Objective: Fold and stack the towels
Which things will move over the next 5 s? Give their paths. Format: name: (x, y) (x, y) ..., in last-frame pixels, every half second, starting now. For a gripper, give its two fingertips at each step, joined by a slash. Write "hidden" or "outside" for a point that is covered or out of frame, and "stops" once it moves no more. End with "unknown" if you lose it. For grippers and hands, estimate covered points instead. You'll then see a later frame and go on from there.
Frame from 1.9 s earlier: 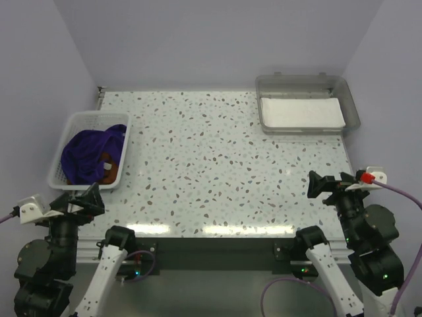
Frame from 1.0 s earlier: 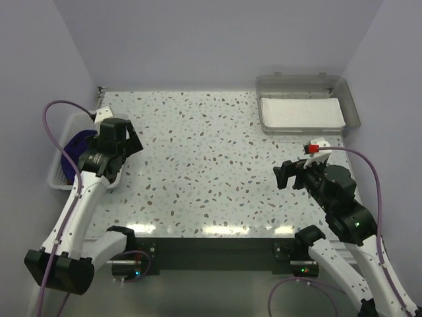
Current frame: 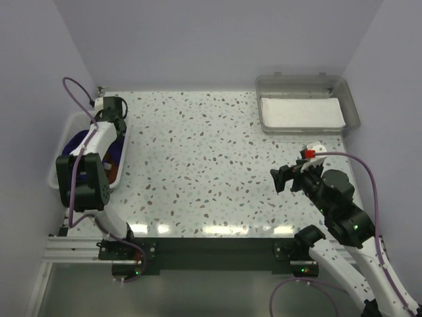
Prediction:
purple towel: (92, 153) (105, 132) (136, 138) (180, 161) (223, 184) (233, 190) (234, 188) (232, 188) stops
robot's left gripper: (105, 140)/(105, 140) (88, 101)/(88, 101) (157, 55)/(157, 55) (237, 204)/(238, 205) (206, 171)/(214, 173) (188, 172)/(189, 172) (185, 166)/(185, 166) (174, 165)/(176, 165) (170, 154)/(177, 153) stops
robot's right gripper: (270, 170)/(294, 160) (270, 169)/(294, 160) (274, 162)/(299, 152) (274, 159)/(300, 151) (258, 160)/(276, 156) (253, 174)/(258, 173) (263, 182)/(269, 182) (260, 186)/(272, 188) (236, 143)/(244, 140) (227, 135)/(235, 130) (227, 133)/(233, 130)

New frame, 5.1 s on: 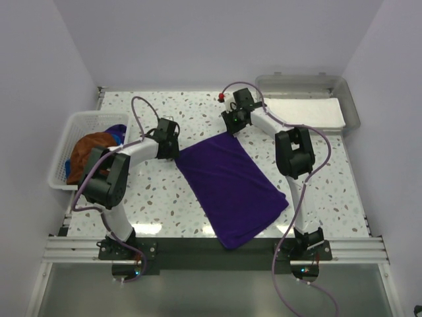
purple towel: (230, 188) (230, 188) (230, 188) (230, 188) (230, 188) (223, 176) (211, 144) (202, 105) (204, 117) (207, 138) (209, 138)
robot's left gripper: (168, 156)/(176, 155) (171, 155)/(179, 154) (173, 152)/(179, 152) (174, 153)/(177, 153) (176, 153)/(177, 153) (173, 144)/(173, 144) (168, 88)/(168, 88) (139, 59)/(139, 59) (125, 52)/(125, 52) (159, 56)/(159, 56) (167, 82)/(167, 82)
robot's right gripper: (228, 133)/(231, 131) (230, 133)/(230, 133) (230, 133)/(230, 133) (230, 133)/(230, 133) (230, 133)/(230, 133) (230, 126)/(230, 126) (242, 79)/(242, 79) (262, 61)/(262, 61) (280, 64)/(280, 64) (252, 55)/(252, 55) (238, 80)/(238, 80)

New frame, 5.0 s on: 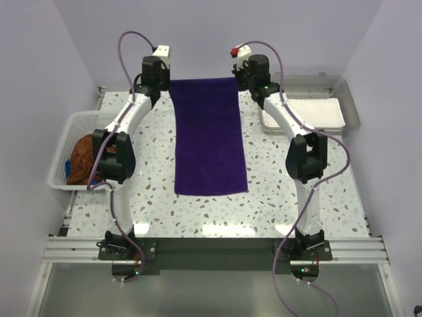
purple towel: (209, 137) (210, 150) (210, 157) (210, 161) (210, 162) (211, 164) stops
robot's left gripper: (167, 81)/(167, 81) (168, 105)/(168, 105) (167, 134)/(167, 134) (170, 144)/(170, 144) (173, 161)/(173, 161) (173, 181)/(173, 181) (174, 180)/(174, 180) (174, 185)/(174, 185) (166, 184)/(179, 182) (169, 181)/(180, 180) (169, 188)/(180, 188)
robot's right gripper: (238, 79)/(238, 79) (241, 105)/(241, 105) (245, 130)/(245, 130) (248, 141)/(248, 141) (252, 161)/(252, 161) (248, 180)/(248, 180) (249, 177)/(249, 177) (249, 179)/(250, 179) (244, 183)/(251, 181) (225, 177)/(229, 175) (223, 191)/(226, 189)

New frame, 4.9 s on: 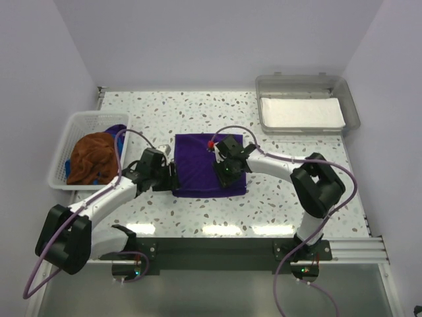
purple towel: (210, 166) (211, 168) (212, 169) (212, 169) (212, 169) (211, 171) (209, 174) stops
robot's left gripper: (169, 187)/(181, 186) (169, 189)/(180, 188) (170, 194)/(177, 192) (174, 193)/(178, 192) (177, 194)/(177, 194) (182, 191)/(182, 191) (177, 204)/(177, 204) (177, 204)/(177, 204) (176, 203)/(176, 203) (172, 203)/(172, 203) (165, 189)/(178, 186)
robot's right gripper: (221, 187)/(225, 185) (229, 201)/(233, 198) (238, 189)/(246, 187) (246, 192)/(254, 193) (245, 191)/(254, 191) (246, 188)/(255, 189) (247, 189)/(252, 190) (246, 195)/(250, 195) (247, 197)/(247, 197) (249, 198)/(249, 198) (243, 180)/(251, 179)

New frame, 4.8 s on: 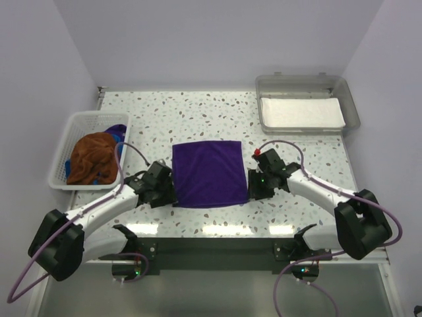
robot's left gripper: (165, 204)/(177, 200) (164, 166)/(174, 164) (174, 154)/(179, 153) (177, 150)/(177, 150) (170, 146)/(175, 146) (170, 153)/(181, 153) (176, 197)/(181, 196) (171, 197)/(182, 196) (167, 148)/(181, 149) (179, 135)/(189, 141) (182, 139)/(190, 145)
robot's right gripper: (247, 198)/(254, 198) (236, 163)/(242, 163) (233, 163)/(237, 162) (232, 164)/(237, 163) (233, 166)/(238, 166) (231, 152)/(235, 152) (231, 147)/(235, 146) (234, 145)/(240, 144) (238, 134)/(245, 129) (240, 143)/(245, 138) (239, 142)/(242, 138)

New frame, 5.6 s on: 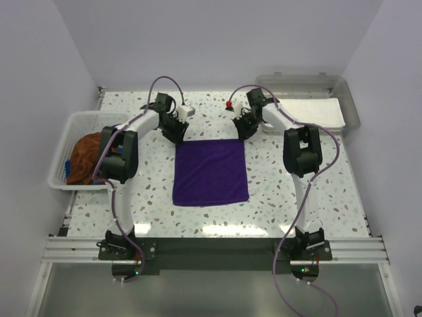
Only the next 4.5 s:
purple towel: (210, 173) (210, 172) (210, 167) (213, 155) (213, 163) (215, 168) stops
robot's left gripper: (178, 141)/(183, 144) (178, 142)/(179, 142) (178, 138)/(178, 138) (176, 130)/(176, 130) (177, 151)/(177, 151) (178, 168)/(178, 168) (178, 171)/(178, 171) (177, 169)/(177, 169) (179, 182)/(179, 182) (175, 172)/(187, 174)
robot's right gripper: (240, 141)/(240, 141) (240, 141)/(240, 141) (240, 134)/(240, 134) (242, 118)/(242, 118) (248, 137)/(248, 137) (252, 156)/(252, 156) (251, 161)/(251, 161) (251, 157)/(251, 157) (251, 166)/(251, 166) (244, 162)/(250, 160)

